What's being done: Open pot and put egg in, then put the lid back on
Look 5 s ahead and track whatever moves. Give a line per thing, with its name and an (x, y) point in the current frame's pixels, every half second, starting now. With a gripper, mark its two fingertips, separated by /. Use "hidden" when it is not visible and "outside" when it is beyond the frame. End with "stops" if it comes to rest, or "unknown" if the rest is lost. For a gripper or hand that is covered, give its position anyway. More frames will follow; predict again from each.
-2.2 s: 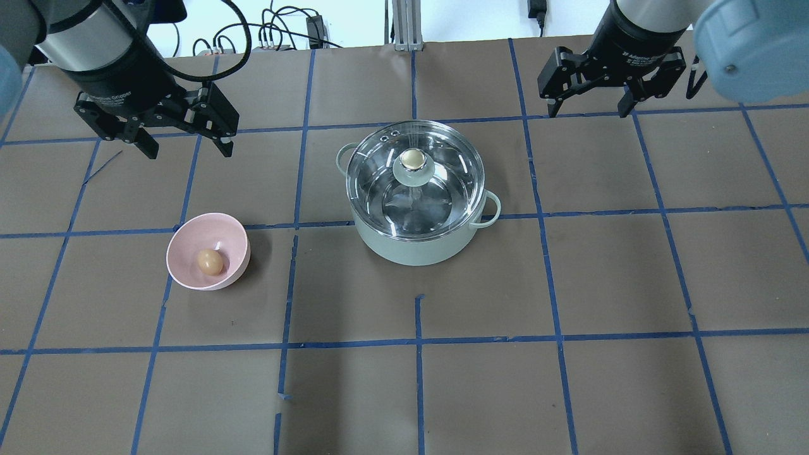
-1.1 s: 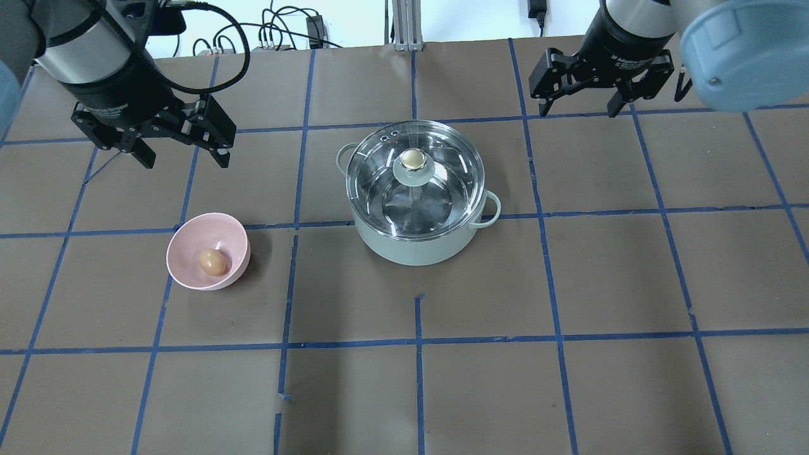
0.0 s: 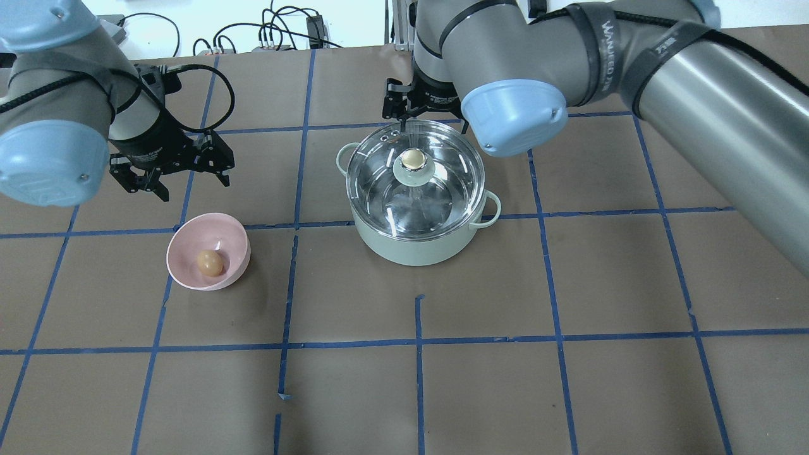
glass pot lid with knob: (416, 179) (416, 179) (416, 179) (416, 179) (420, 177) (445, 157) (503, 129) (561, 121) (605, 121) (607, 123) (608, 128)
robot's left gripper: (170, 196)/(225, 182) (176, 220)/(226, 200) (150, 217)/(201, 197) (148, 224)/(197, 201) (175, 248)/(221, 225) (180, 260)/(225, 241) (186, 264)/(230, 245) (187, 263)/(231, 245) (193, 266)/(234, 243) stops
robot's right gripper: (408, 127)/(461, 129) (388, 149)/(440, 149) (391, 162)/(441, 163) (398, 162)/(433, 163) (407, 157)/(435, 157) (424, 136)/(453, 136) (485, 100)/(518, 100) (583, 88)/(619, 87) (596, 90)/(632, 89) stops

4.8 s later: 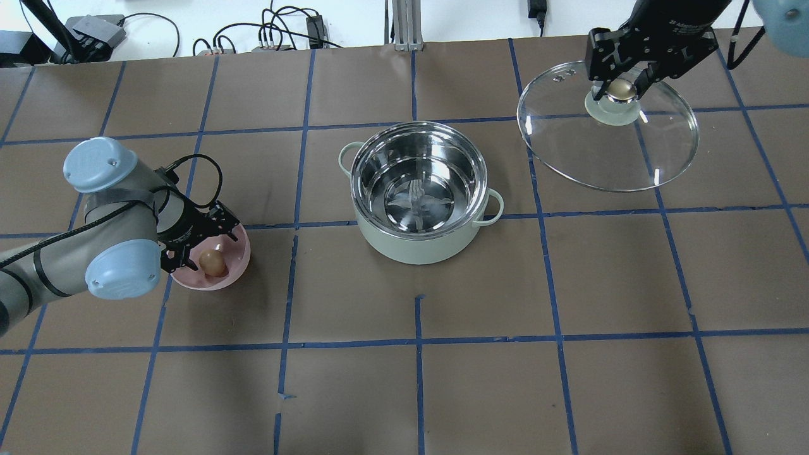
glass pot lid with knob: (608, 126) (607, 130) (605, 130) (605, 130) (607, 130) (607, 129) (609, 130) (609, 129) (611, 133) (621, 134) (621, 140)
brown egg: (212, 262) (219, 257) (221, 254) (219, 249) (216, 240) (219, 209) (268, 171) (353, 165) (396, 148) (404, 150) (409, 157)
robot's left gripper: (197, 265)/(234, 238) (205, 264)/(235, 240) (212, 261)/(232, 246) (213, 260)/(231, 247) (207, 247)/(225, 233) (201, 216)/(221, 202) (260, 173)/(282, 161) (347, 171)/(368, 158) (384, 152)/(404, 139) (393, 153)/(412, 140) (386, 160)/(420, 138)
robot's right gripper: (599, 94)/(634, 94) (598, 98)/(634, 98) (596, 99)/(631, 99) (597, 99)/(632, 98) (597, 98)/(633, 98) (598, 98)/(634, 97) (600, 98)/(636, 97) (601, 97)/(636, 96) (602, 102)/(637, 101) (614, 103)/(649, 103) (613, 108)/(649, 108)

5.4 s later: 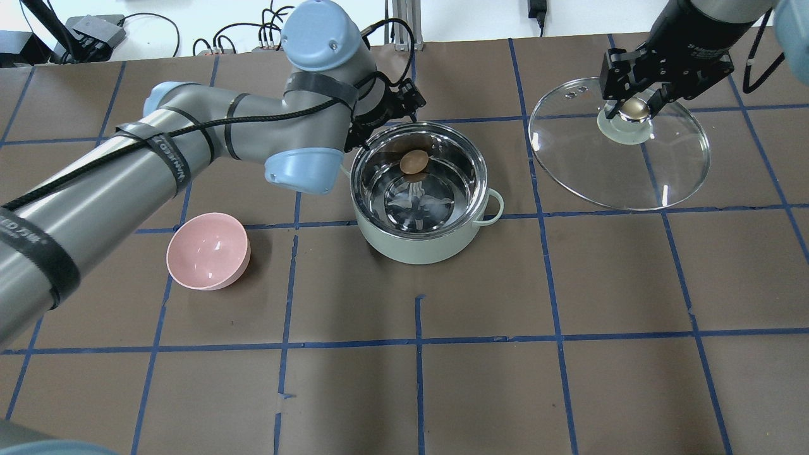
glass pot lid with knob: (619, 144) (558, 145) (496, 145) (434, 145) (419, 160) (413, 170) (415, 174) stops
robot's left gripper: (368, 144)/(409, 118) (261, 145)/(313, 120) (144, 176)/(215, 163) (121, 186)/(197, 179) (121, 156)/(196, 150) (140, 145)/(213, 141) (156, 149)/(226, 146) (150, 151)/(222, 148) stops
robot's right gripper: (612, 113)/(647, 113) (594, 109)/(629, 108) (505, 101)/(540, 102) (421, 116)/(454, 119) (403, 137)/(434, 138) (401, 142)/(430, 143) (402, 149)/(431, 148) stops

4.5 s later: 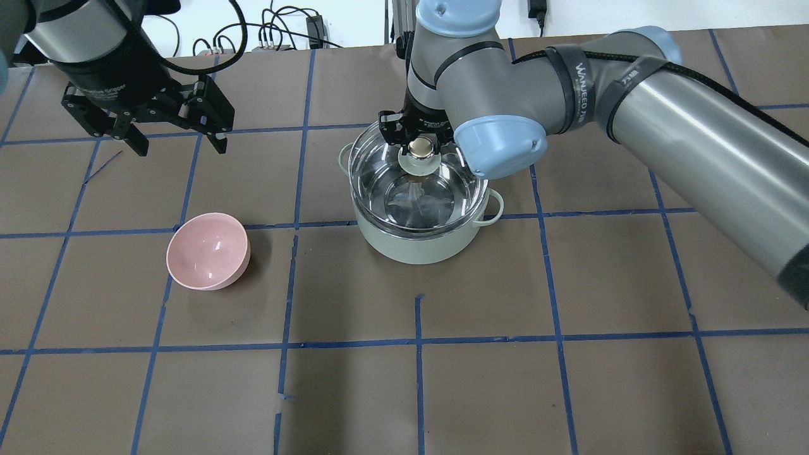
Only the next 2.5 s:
robot's right gripper: (408, 150)/(436, 150) (407, 153)/(435, 153) (406, 153)/(434, 153) (405, 153)/(437, 153) (409, 144)/(446, 144) (485, 104)/(543, 108)

